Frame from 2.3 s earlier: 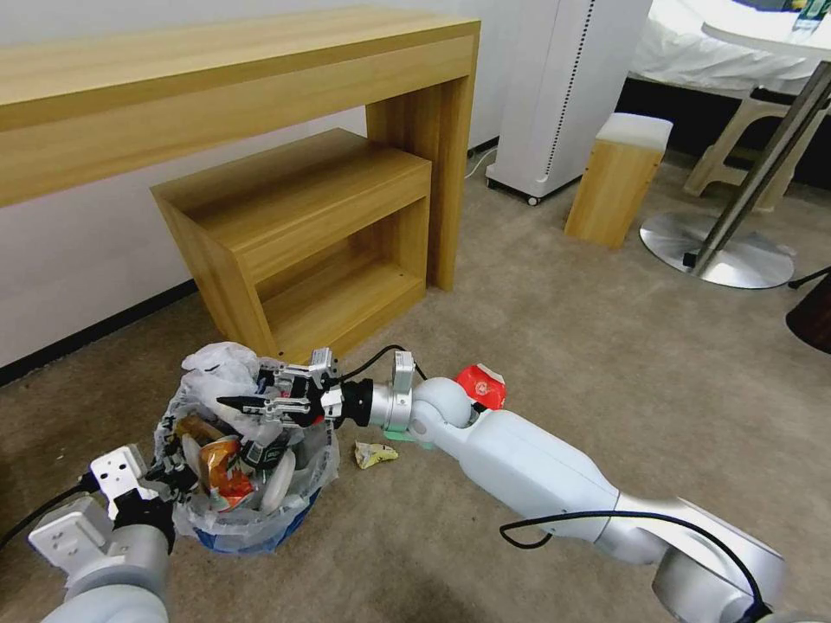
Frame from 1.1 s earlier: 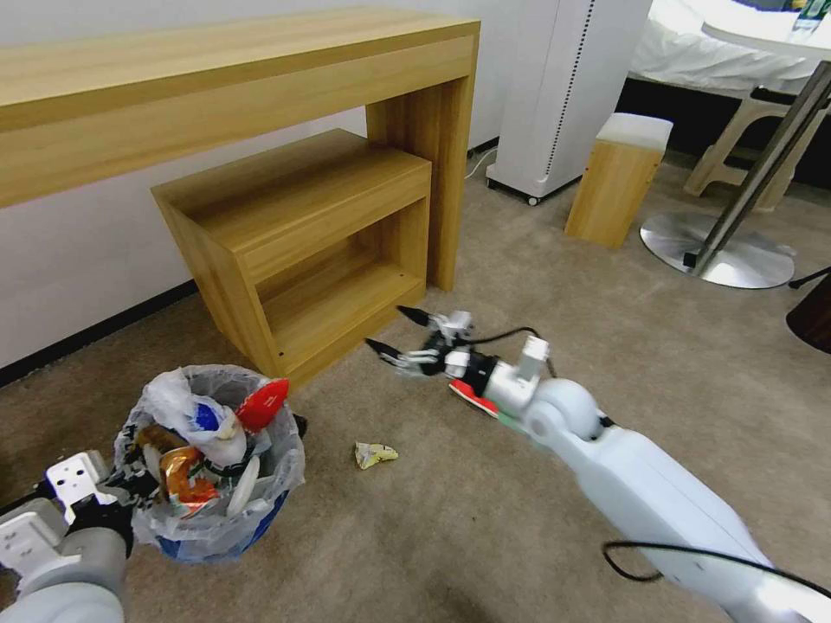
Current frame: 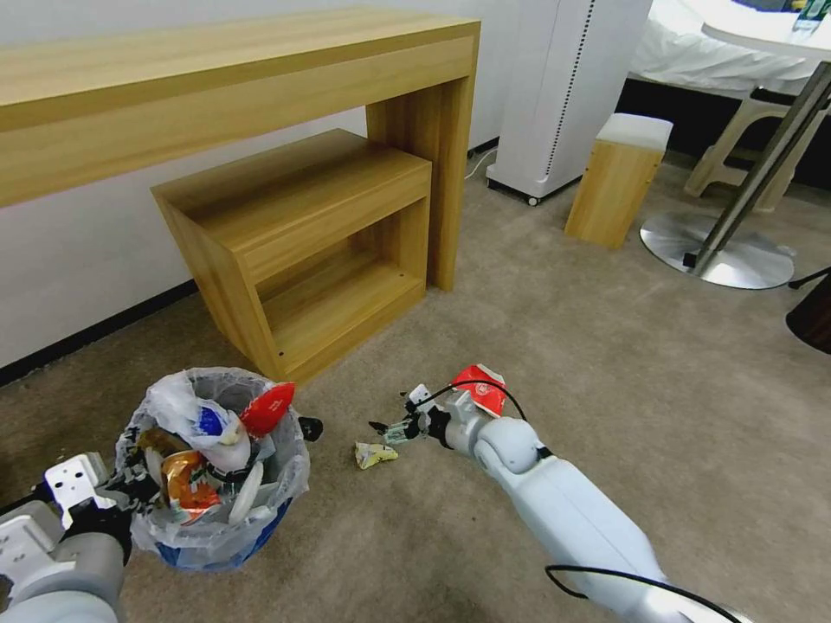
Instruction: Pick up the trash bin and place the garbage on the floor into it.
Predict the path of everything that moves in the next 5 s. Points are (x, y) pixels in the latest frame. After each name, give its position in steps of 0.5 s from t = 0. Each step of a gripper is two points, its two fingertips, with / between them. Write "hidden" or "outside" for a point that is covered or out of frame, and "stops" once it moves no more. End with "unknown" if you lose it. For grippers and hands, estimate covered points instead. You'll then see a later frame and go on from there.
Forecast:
yellow wrapper: (374, 454) (372, 455) (372, 452) (375, 442) (368, 418) (325, 368) (257, 372) (193, 434) (204, 464) (221, 487) (222, 488)
robot's right gripper: (404, 394)/(372, 422) (376, 415)/(351, 447) (389, 436)/(366, 466) (404, 437)/(393, 449) (392, 437)/(392, 437) (360, 402)/(360, 402) (285, 359)/(285, 360) (221, 432)/(221, 433) (235, 438)/(235, 438) (236, 428)/(234, 457) (290, 289)/(256, 343)

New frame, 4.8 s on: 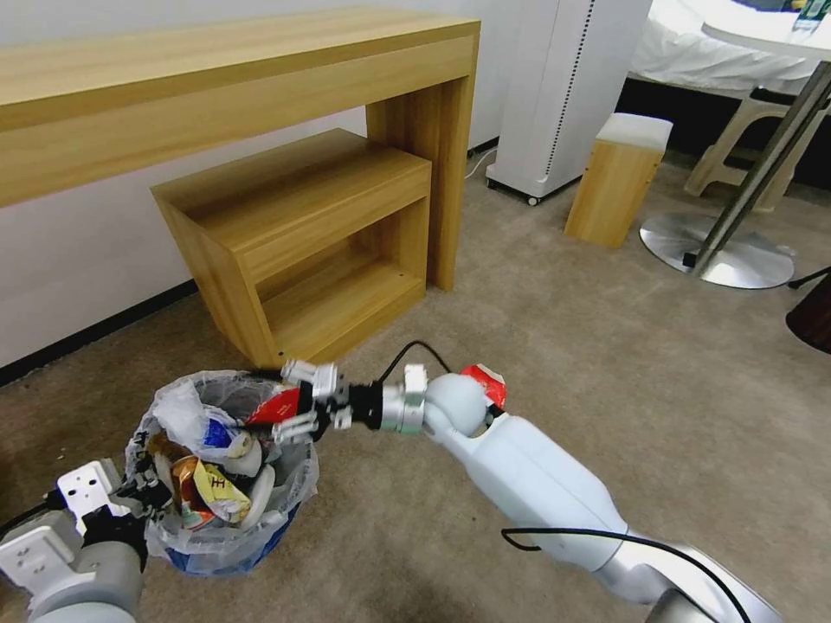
blue trash bin with plastic liner: (221, 472) (225, 463) (231, 453) (236, 454) (240, 465) (245, 477) (258, 486) (277, 495) (292, 501) stops
white and blue plastic bag: (206, 427) (207, 419) (212, 414) (218, 418) (225, 430) (232, 443) (245, 453) (262, 461) (275, 467) stops
yellow wrapper: (221, 492) (223, 484) (225, 477) (230, 479) (234, 489) (239, 498) (250, 506) (266, 513) (279, 518) stops
red paper bag: (480, 389) (480, 389) (480, 389) (481, 395) (484, 409) (486, 424) (488, 436) (489, 447) (491, 457) (493, 465) (494, 472)
robot's left gripper: (149, 462)/(149, 461) (150, 453)/(151, 453) (159, 441)/(160, 441) (164, 439)/(164, 439) (160, 440)/(161, 440) (160, 439)/(161, 439) (192, 479)/(193, 479) (217, 484)/(218, 484) (225, 483)/(225, 483) stops
robot's right gripper: (242, 389)/(232, 442) (499, 233)/(448, 246) (698, 263)/(623, 269) (736, 281)/(654, 282) (727, 288)/(648, 291) (706, 290)/(632, 292) (692, 288)/(620, 290) (680, 289)/(608, 292) (677, 293)/(604, 297) (612, 347)/(554, 355) (560, 401)/(524, 426)

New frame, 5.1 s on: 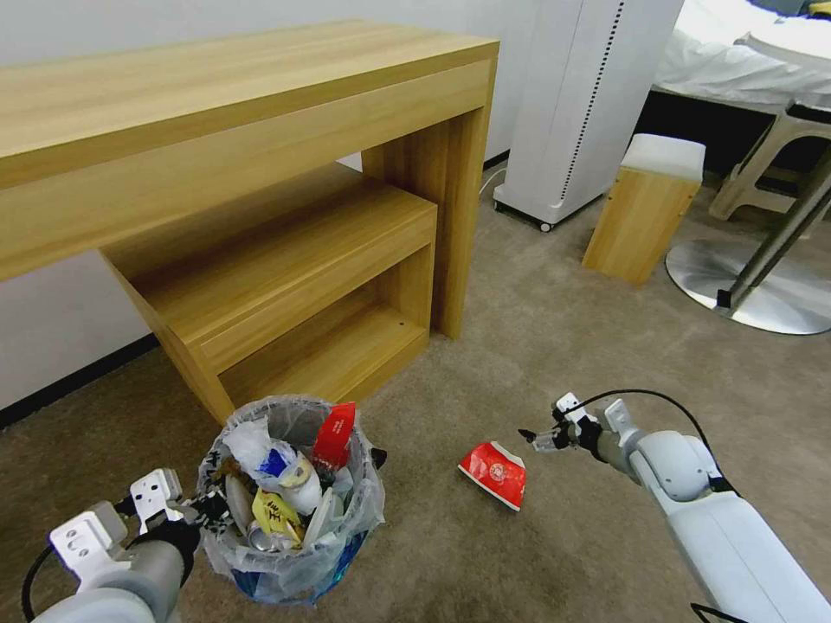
blue trash bin with plastic liner: (291, 500) (295, 504) (290, 506) (293, 505) (296, 504) (299, 504) (304, 505) (309, 506) (296, 504) (304, 502) (311, 505)
white and blue plastic bag: (274, 466) (277, 470) (271, 472) (275, 471) (278, 470) (282, 471) (287, 472) (292, 474) (279, 472) (288, 472) (296, 477)
yellow wrapper: (278, 517) (280, 520) (277, 523) (280, 522) (283, 521) (286, 521) (291, 521) (296, 522) (282, 521) (289, 519) (296, 522)
red paper bag: (495, 474) (495, 474) (495, 474) (478, 448) (462, 422) (426, 416) (362, 441) (299, 466) (291, 465) (293, 466) (295, 471)
robot's left gripper: (224, 483)/(225, 483) (227, 487)/(227, 487) (222, 490)/(222, 490) (218, 487)/(219, 487) (222, 483)/(223, 483) (238, 488)/(238, 488) (247, 487)/(248, 487) (243, 487)/(244, 487) (229, 486)/(229, 486) (236, 501)/(237, 500) (250, 502)/(251, 501)
robot's right gripper: (554, 405)/(520, 432) (528, 423)/(502, 454) (516, 438)/(492, 469) (501, 445)/(489, 458) (494, 442)/(494, 442) (418, 360)/(418, 361) (306, 374)/(306, 374) (306, 440)/(306, 441) (327, 383)/(315, 413) (509, 237)/(462, 263) (577, 234)/(518, 255)

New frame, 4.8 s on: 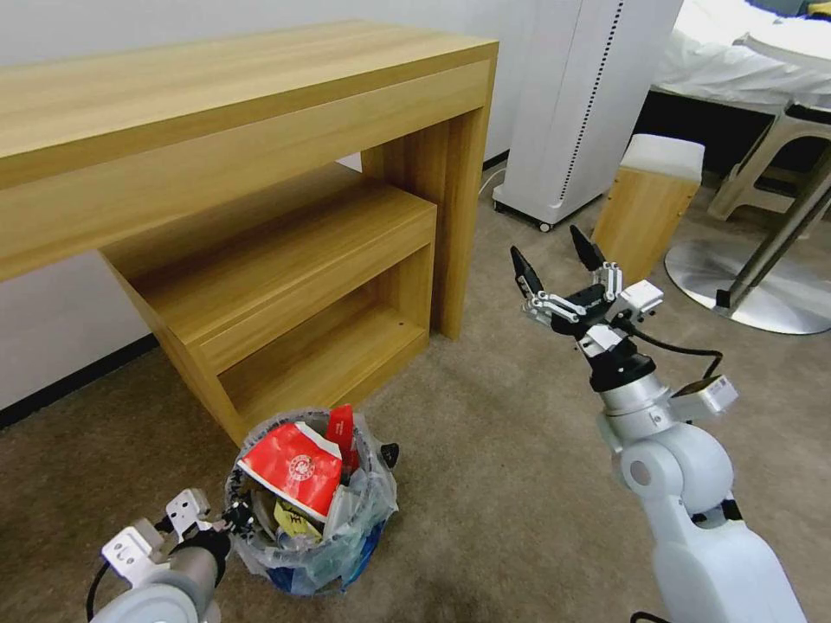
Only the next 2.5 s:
robot's left gripper: (251, 497)/(251, 497) (250, 502)/(250, 502) (250, 515)/(251, 514) (181, 491)/(219, 471) (144, 391)/(229, 388) (145, 388)/(230, 382)
robot's right gripper: (574, 231)/(515, 252) (571, 234)/(512, 257) (564, 240)/(505, 266) (602, 258)/(541, 268) (686, 316)/(611, 328) (707, 375)/(629, 377)

